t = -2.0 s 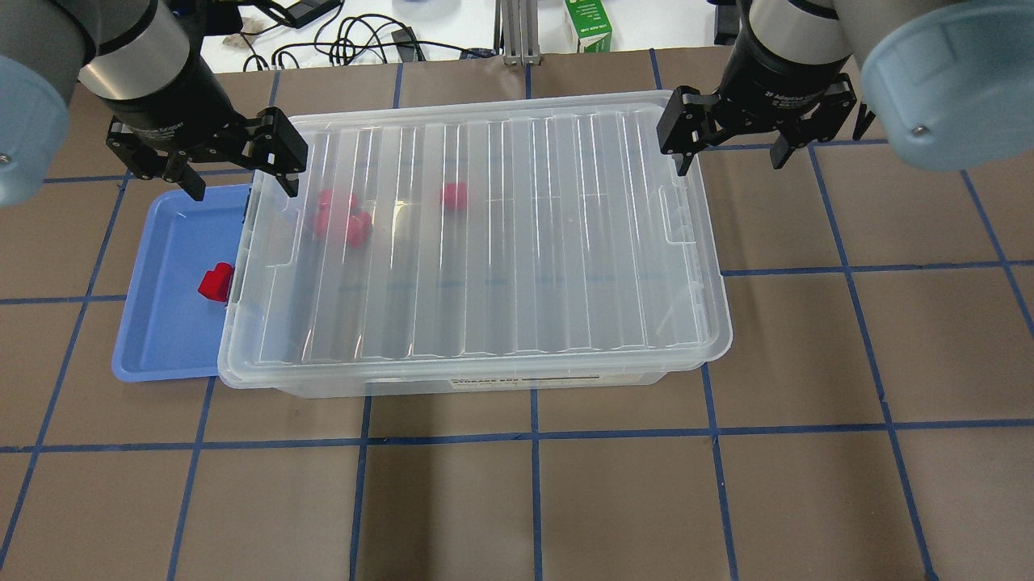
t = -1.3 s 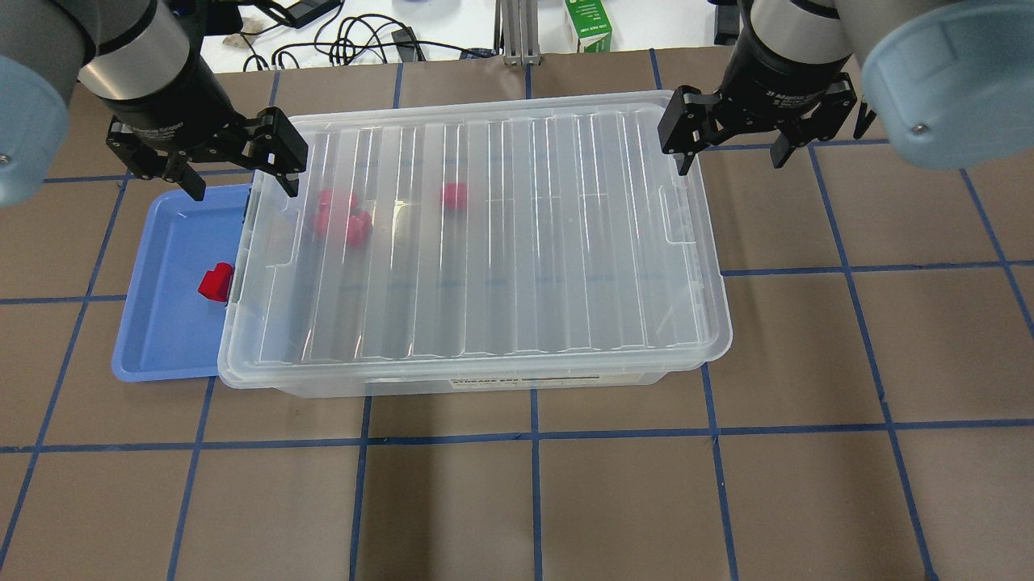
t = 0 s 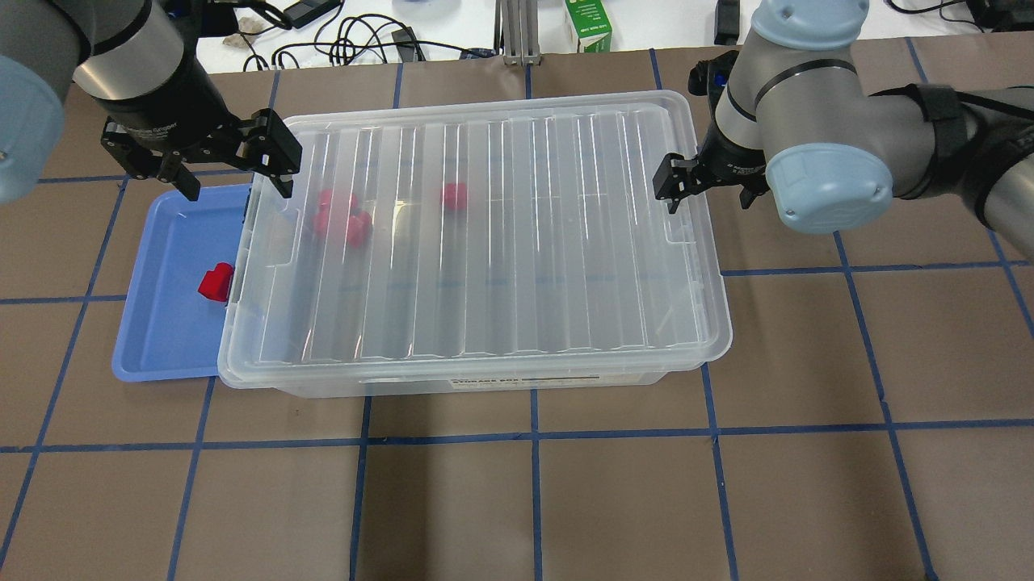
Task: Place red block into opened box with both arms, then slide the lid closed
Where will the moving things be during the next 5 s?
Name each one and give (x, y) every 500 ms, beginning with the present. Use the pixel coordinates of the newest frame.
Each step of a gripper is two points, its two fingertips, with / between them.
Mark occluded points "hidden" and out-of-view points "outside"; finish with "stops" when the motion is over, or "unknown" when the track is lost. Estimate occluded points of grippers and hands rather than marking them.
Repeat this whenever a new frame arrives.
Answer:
clear plastic lid: (477, 237) (517, 234) (569, 231) (598, 228) (611, 227) (623, 226) stops
red block: (217, 282) (217, 282) (217, 282) (217, 282) (215, 279) (212, 276) (197, 247) (205, 216) (311, 232) (336, 263) (349, 287)
robot's left gripper: (199, 194)/(284, 190) (116, 214)/(192, 208) (138, 251)/(196, 246) (168, 267)/(215, 266) (192, 290)/(236, 289) (210, 290)/(232, 290) (185, 260)/(204, 260) (198, 216)/(221, 214) (306, 240)/(329, 240) (331, 270)/(353, 270) (344, 294)/(365, 294)
robot's right gripper: (671, 210)/(739, 206) (710, 211)/(777, 202) (764, 203)/(831, 192) (803, 197)/(872, 187) (827, 196)/(897, 185) (833, 195)/(903, 185) (837, 196)/(907, 185) (839, 196)/(909, 183) (843, 169)/(917, 157) (817, 117)/(904, 114) (748, 130)/(838, 127)

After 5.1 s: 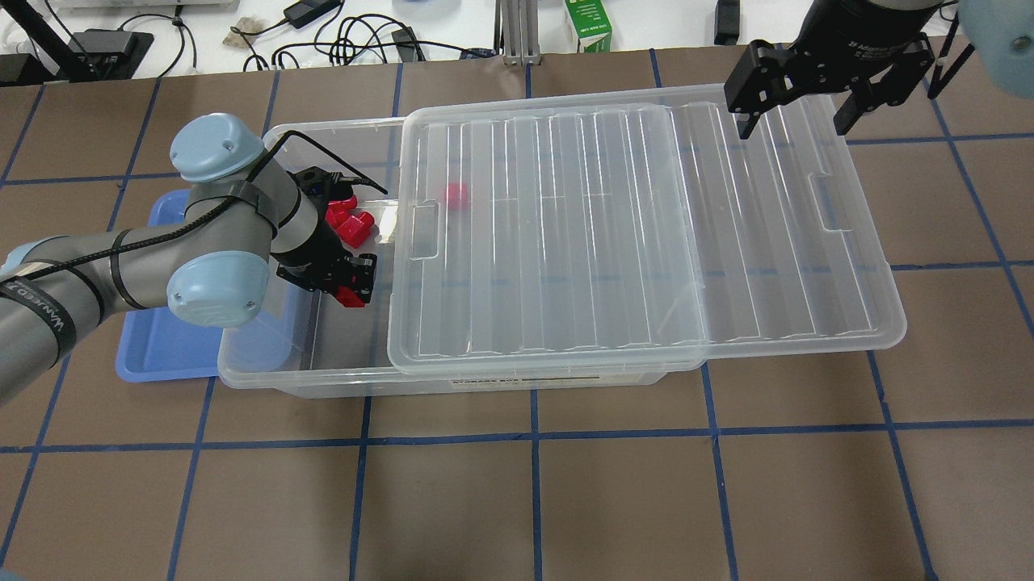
clear plastic lid: (630, 226) (630, 226) (630, 226) (630, 226) (630, 226) (625, 226) (595, 228) (535, 232) (490, 236) (476, 236) (475, 236)
red block: (351, 290) (369, 306) stops
robot's left gripper: (346, 297)/(366, 297) (343, 296)/(374, 293) (307, 261)/(367, 255) (243, 207)/(318, 202) (216, 199)/(299, 197) (209, 199)/(292, 196) (205, 195)/(289, 193) (201, 192)/(286, 190) stops
robot's right gripper: (745, 131)/(835, 128) (745, 134)/(834, 130) (769, 132)/(858, 125) (909, 139)/(996, 129) (900, 178)/(972, 166) (875, 204)/(942, 193) (832, 205)/(898, 194) (767, 205)/(835, 196) (719, 209)/(787, 202) (707, 196)/(776, 188) (704, 137)/(784, 129)

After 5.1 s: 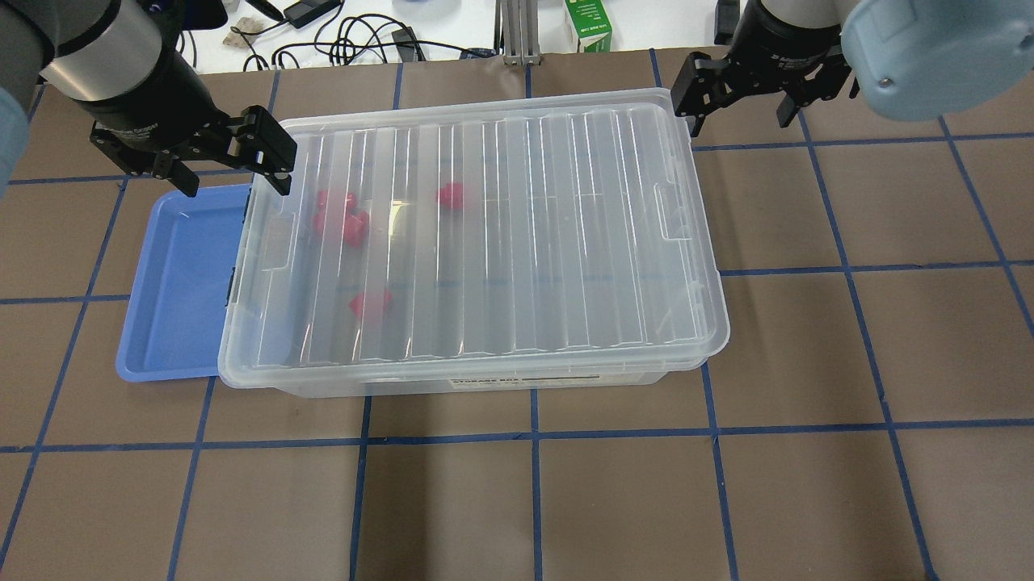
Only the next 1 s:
robot's right gripper: (696, 133)/(778, 124) (678, 146)/(765, 135) (675, 148)/(762, 138)

